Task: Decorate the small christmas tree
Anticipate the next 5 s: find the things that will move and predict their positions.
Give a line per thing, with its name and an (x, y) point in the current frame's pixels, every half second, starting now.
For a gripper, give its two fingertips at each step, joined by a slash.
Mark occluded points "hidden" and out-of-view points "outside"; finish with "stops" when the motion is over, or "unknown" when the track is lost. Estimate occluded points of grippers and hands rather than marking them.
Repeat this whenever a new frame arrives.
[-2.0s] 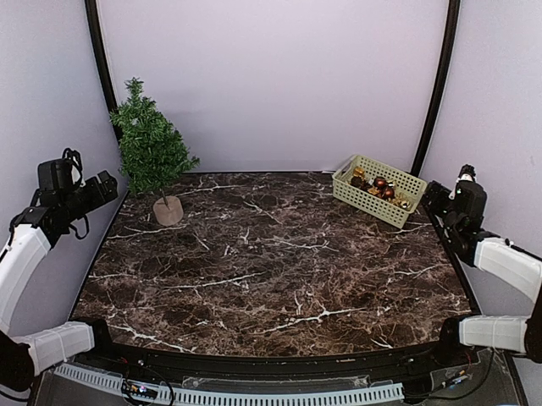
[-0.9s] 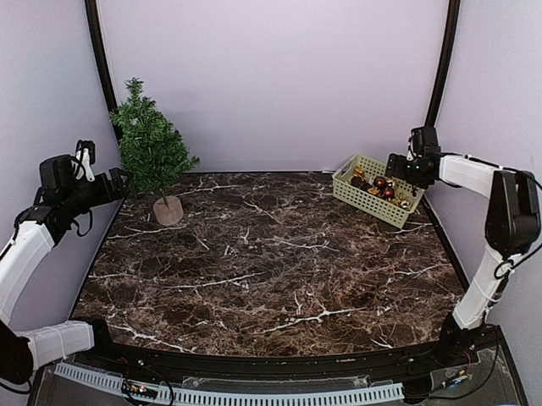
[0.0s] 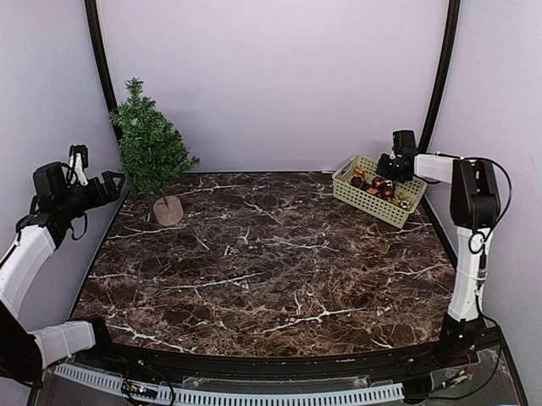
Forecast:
thin wire string lights: (385, 184) (394, 152) (407, 121) (415, 91) (412, 112) (399, 131) (410, 130) (410, 140) stops
robot's left gripper: (101, 184)/(125, 177) (118, 191)/(137, 185) (119, 180)/(139, 178) (148, 170)/(167, 179) (142, 188)/(167, 179) (116, 197)/(139, 178) (127, 191)/(139, 181) (120, 187)/(131, 179) (127, 188)/(135, 182) (136, 185)/(138, 183) (143, 189)/(144, 189)
robot's right gripper: (384, 170)/(384, 170) (395, 113)/(395, 113) (415, 65)/(415, 65) (424, 21)/(424, 21) (428, 25)/(428, 25) (419, 63)/(419, 63) (424, 66)/(424, 66) (420, 74)/(420, 74) stops

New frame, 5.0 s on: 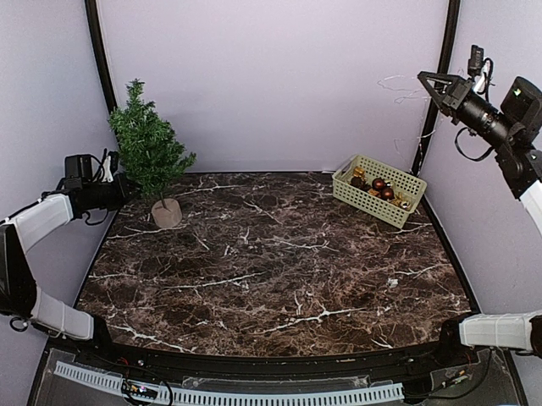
small green Christmas tree: (151, 156) (177, 165) (203, 174) (239, 180) (242, 179) (236, 181) stops
thin wire string lights: (410, 143) (411, 144) (412, 145) (412, 145) (414, 145) (414, 147) (412, 153) (385, 140) (356, 127) (338, 123) (324, 122)
robot's left gripper: (143, 189)/(144, 189) (159, 197)/(159, 197) (194, 211)/(194, 211) (227, 222)/(227, 222) (228, 220)/(228, 220) (204, 222)/(206, 222) (193, 222)/(198, 223) (165, 216)/(187, 217) (184, 188)/(195, 198) (252, 202)/(268, 230) (280, 228)/(281, 228)
robot's right gripper: (420, 75)/(420, 75) (420, 78)/(420, 78) (424, 78)/(424, 78) (424, 79)/(424, 79) (427, 78)/(427, 78) (426, 80)/(426, 81) (422, 88)/(422, 88) (410, 91)/(410, 91) (358, 61)/(358, 62) (315, 26)/(315, 26) (305, 18)/(305, 18)

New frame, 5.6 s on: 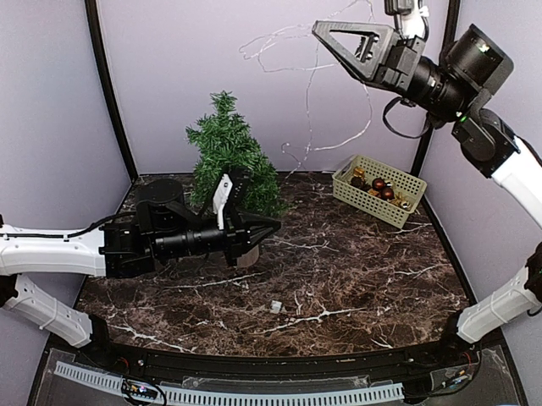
thin wire string lights: (305, 121) (302, 214) (292, 274) (293, 287) (286, 278) (269, 282) (272, 274) (277, 281) (293, 272) (306, 271) (312, 271)
robot's left gripper: (278, 223)/(278, 223) (242, 236)/(242, 236) (244, 248)/(244, 248) (246, 253)/(246, 253) (243, 251)/(243, 251) (242, 251)/(242, 251) (236, 257)/(237, 258) (239, 285)/(253, 300) (280, 296)/(294, 315) (311, 288)/(326, 304) (326, 293)/(331, 298)
robot's right gripper: (316, 28)/(316, 28) (345, 162)/(346, 163) (379, 197)/(409, 209) (348, 259)/(379, 261) (307, 261)/(325, 251) (262, 254)/(278, 239) (273, 235)/(273, 235) (291, 252)/(291, 252) (307, 239)/(307, 239) (316, 233)/(316, 233) (321, 231)/(321, 231)

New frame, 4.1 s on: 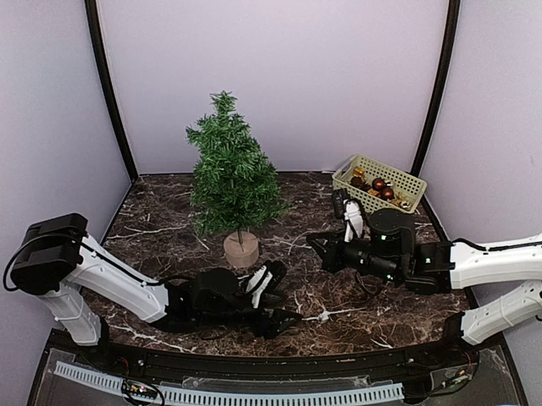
thin wire string lights: (296, 271) (307, 271) (312, 271) (313, 271) (297, 256) (274, 237) (263, 236) (266, 232) (270, 235) (274, 231) (274, 220)
robot's left gripper: (286, 297)/(300, 316) (312, 289)/(326, 304) (327, 294)/(330, 298) (325, 299)/(325, 299) (286, 274)/(286, 274) (205, 233)/(205, 233) (191, 228)/(191, 228) (204, 227)/(204, 227) (208, 231)/(208, 231) (214, 225)/(214, 225) (207, 219)/(216, 223)
robot's right gripper: (308, 237)/(308, 237) (316, 233)/(316, 233) (321, 231)/(321, 231) (325, 231)/(325, 231) (328, 212)/(329, 212) (294, 223)/(294, 223) (288, 220)/(288, 220) (292, 219)/(292, 219) (300, 224)/(300, 224) (307, 217)/(307, 217) (304, 202)/(304, 202)

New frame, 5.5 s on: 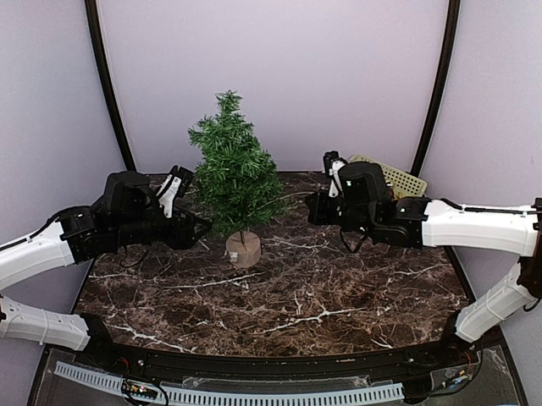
thin wire string lights: (276, 219) (277, 215) (275, 214) (282, 209) (285, 216) (281, 230) (278, 240) (277, 236) (277, 236) (279, 236) (278, 241)
robot's left gripper: (194, 217)/(211, 226) (209, 230)/(224, 238) (216, 231)/(219, 232) (212, 230)/(213, 231) (212, 231)/(212, 231) (209, 231)/(210, 231) (205, 229)/(206, 229) (192, 226)/(210, 232) (226, 241)/(246, 246) (233, 236)/(257, 233) (233, 236)/(234, 236)
robot's right gripper: (308, 199)/(308, 199) (306, 193)/(306, 193) (307, 194)/(307, 194) (331, 180)/(331, 180) (342, 212)/(342, 212) (334, 238)/(334, 238) (324, 250)/(324, 250) (319, 232)/(319, 232) (318, 233)/(318, 233) (318, 232)/(318, 232) (320, 236)/(320, 236)

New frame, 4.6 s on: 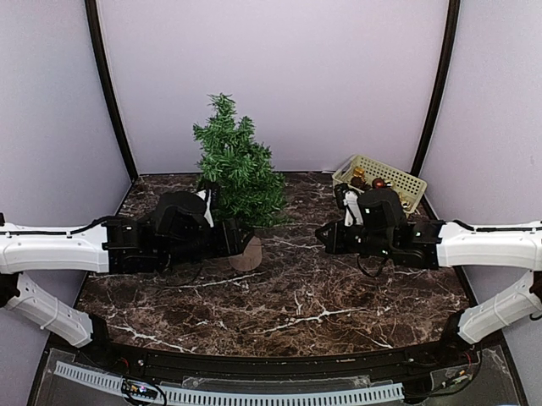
thin wire string lights: (279, 236) (278, 243) (277, 251) (275, 257) (274, 262) (274, 261) (274, 259) (274, 257) (274, 253) (272, 256) (268, 255)
robot's left gripper: (234, 235)/(252, 232) (227, 237)/(228, 237) (215, 238)/(216, 238) (218, 239)/(218, 239) (217, 238)/(218, 238) (216, 239)/(216, 239) (213, 239)/(214, 239) (212, 239)/(213, 239) (210, 240)/(210, 240) (205, 238)/(206, 238) (198, 229)/(198, 229)
robot's right gripper: (317, 233)/(317, 233) (321, 238)/(321, 238) (307, 255)/(307, 255) (309, 263)/(309, 263) (291, 282)/(291, 282) (283, 295)/(283, 295) (293, 264)/(293, 264) (284, 255)/(284, 255) (296, 242)/(296, 242) (308, 262)/(308, 262) (296, 257)/(296, 257)

